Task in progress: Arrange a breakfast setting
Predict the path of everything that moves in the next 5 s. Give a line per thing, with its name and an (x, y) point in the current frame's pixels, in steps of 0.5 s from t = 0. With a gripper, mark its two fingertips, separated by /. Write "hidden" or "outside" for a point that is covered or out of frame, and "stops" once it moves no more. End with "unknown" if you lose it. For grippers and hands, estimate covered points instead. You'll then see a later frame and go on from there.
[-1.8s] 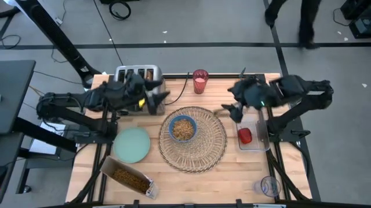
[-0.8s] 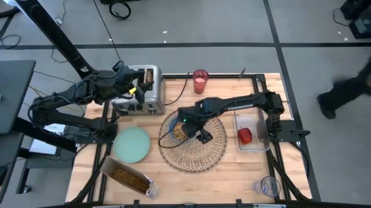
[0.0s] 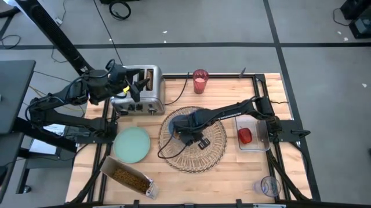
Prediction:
blue bowl of cereal: (183, 129) (182, 128) (191, 127) (196, 127) (196, 130) stops
red translucent cup: (200, 81) (200, 81) (200, 81) (200, 81) (200, 81) (200, 81) (200, 81) (200, 81) (200, 81) (210, 81) (221, 88)
robot's left gripper: (142, 70)/(150, 79) (142, 70)/(150, 79) (142, 70)/(150, 79) (142, 70)/(150, 79) (142, 70)/(150, 79) (142, 70)/(150, 79) (145, 75)/(152, 85) (148, 83)/(153, 94) stops
robot's right gripper: (193, 139)/(192, 137) (191, 139)/(190, 138) (195, 136)/(194, 136) (204, 142)/(204, 142) (203, 144)/(202, 143) (206, 145)/(203, 139) (200, 93)/(201, 84) (198, 89)/(199, 82) (199, 87)/(199, 85) (206, 83)/(206, 82) (222, 92)/(222, 91)

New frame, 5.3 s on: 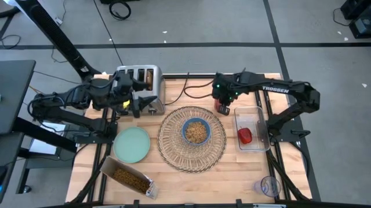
robot's left gripper: (153, 85)/(157, 97) (155, 92)/(158, 105) (155, 92)/(158, 105) (155, 92)/(158, 105) (155, 92)/(158, 105) (155, 94)/(158, 107) stops
robot's right gripper: (219, 103)/(220, 102) (216, 106)/(216, 105) (216, 107)/(217, 103) (214, 98)/(216, 92) (231, 110)/(233, 105) (244, 126)/(248, 122) (242, 126)/(248, 123) (239, 125)/(245, 122) (238, 128)/(243, 125) (238, 129)/(242, 127) (240, 132)/(242, 131)

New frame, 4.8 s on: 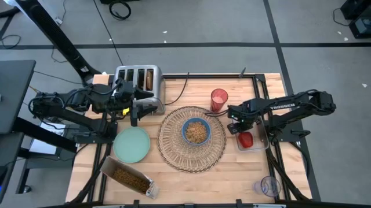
red apple: (245, 139) (246, 139) (247, 139) (246, 139) (245, 139) (243, 132) (243, 122) (233, 115) (217, 109) (196, 105) (177, 109)
robot's left gripper: (155, 95)/(158, 107) (155, 95)/(158, 107) (155, 95)/(158, 107) (155, 95)/(158, 107) (155, 95)/(158, 107) (155, 95)/(158, 107) (155, 94)/(158, 106) (156, 88)/(158, 100) (153, 81)/(157, 92) (147, 85)/(150, 97) (145, 89)/(148, 101)
robot's right gripper: (239, 132)/(242, 131) (241, 129)/(241, 129) (242, 129)/(245, 128) (243, 132)/(245, 131) (244, 131)/(244, 131) (241, 124)/(241, 124) (242, 118)/(242, 118) (242, 103)/(242, 103) (225, 96)/(226, 96) (196, 98)/(196, 98) (176, 102)/(176, 102)

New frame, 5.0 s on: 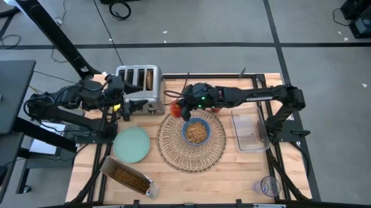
mint green plate: (132, 145) (132, 145) (132, 145) (132, 145) (132, 145) (132, 145) (132, 145) (132, 145) (132, 145) (131, 145) (140, 144)
robot's left gripper: (145, 89)/(148, 101) (145, 93)/(148, 105) (145, 93)/(148, 106) (145, 93)/(148, 105) (144, 94)/(147, 106) (146, 112)/(145, 125) (139, 123)/(145, 132) (144, 139)/(154, 145) (142, 147)/(152, 150) (145, 151)/(149, 153) (145, 154)/(146, 155)
robot's right gripper: (176, 102)/(176, 102) (172, 108)/(173, 108) (172, 111)/(172, 111) (171, 114)/(173, 111) (171, 109)/(173, 105) (178, 103)/(180, 98) (189, 104)/(191, 99) (216, 96)/(216, 90) (234, 104)/(233, 98) (238, 104)/(238, 98) (239, 96)/(239, 90)

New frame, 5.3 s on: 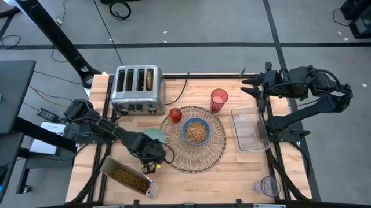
mint green plate: (147, 143) (155, 143) (162, 143) (172, 150) (179, 156) stops
open cereal box: (129, 178) (128, 180) (125, 184) (126, 182) (126, 183) (127, 181) (129, 179) stops
robot's left gripper: (149, 158)/(149, 159) (146, 157)/(146, 158) (150, 155)/(149, 156) (157, 160)/(156, 160) (163, 164)/(162, 165) (162, 158)/(158, 162) (162, 147)/(161, 153) (161, 96)/(166, 98) (145, 71)/(150, 71) (144, 71)/(151, 72) (146, 72)/(154, 72)
robot's right gripper: (239, 89)/(241, 83) (239, 85)/(241, 80) (238, 84)/(240, 78) (234, 84)/(236, 78) (225, 92)/(227, 86) (222, 102)/(223, 96) (226, 104)/(226, 97) (226, 104)/(226, 97) (226, 101)/(226, 94) (224, 97)/(225, 91) (224, 95)/(225, 89)

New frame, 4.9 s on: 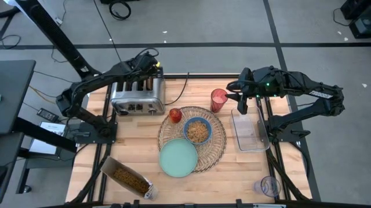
slice of toast: (150, 80) (150, 80) (150, 80) (150, 80) (150, 80) (150, 80) (150, 80) (150, 80) (149, 78) (148, 78) (157, 107)
robot's left gripper: (146, 72)/(155, 72) (148, 72)/(156, 71) (147, 72)/(154, 71) (149, 74)/(155, 74) (148, 73)/(153, 72) (149, 73)/(152, 73) (150, 75)/(152, 75) (150, 75)/(152, 75) (151, 73)/(152, 73) (145, 60)/(146, 60) (159, 93)/(160, 93)
robot's right gripper: (224, 96)/(226, 89) (224, 95)/(225, 89) (223, 95)/(225, 89) (224, 95)/(225, 89) (224, 95)/(225, 89) (224, 95)/(225, 89) (224, 95)/(225, 89) (224, 95)/(225, 89) (227, 87)/(229, 80) (229, 89)/(230, 82) (234, 103)/(233, 95)

